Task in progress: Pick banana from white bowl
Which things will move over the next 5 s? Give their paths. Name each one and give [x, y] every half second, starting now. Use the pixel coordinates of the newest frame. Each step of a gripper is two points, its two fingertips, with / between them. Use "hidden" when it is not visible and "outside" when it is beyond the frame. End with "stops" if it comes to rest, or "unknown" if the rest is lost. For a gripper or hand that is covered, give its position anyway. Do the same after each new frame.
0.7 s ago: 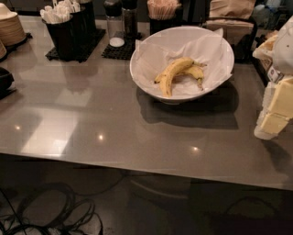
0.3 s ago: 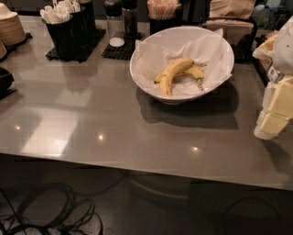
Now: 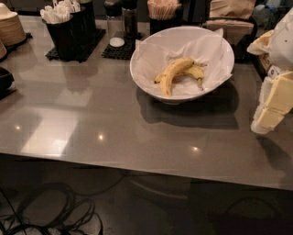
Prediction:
robot gripper with yellow fingers: [258, 131]/[248, 50] [224, 108]/[206, 45] [207, 97]/[187, 42] [198, 92]/[180, 41] [189, 86]/[172, 40] [177, 78]/[160, 31] [171, 81]/[156, 36] [178, 86]/[163, 46] [183, 89]/[167, 53] [183, 90]/[168, 58] [178, 91]/[168, 61]

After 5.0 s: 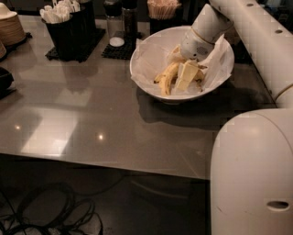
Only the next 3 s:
large yellow banana: [176, 72] [178, 72] [179, 73] [180, 72] [182, 67] [192, 59] [207, 57]
small yellow banana: [184, 75] [184, 78] [183, 78] [182, 79] stops
robot gripper with yellow fingers: [178, 91]/[168, 61] [178, 87]/[169, 66] [178, 84]/[170, 69] [179, 78]/[172, 67] [182, 70]/[178, 59] [193, 64]/[190, 51] [207, 62]/[204, 49]

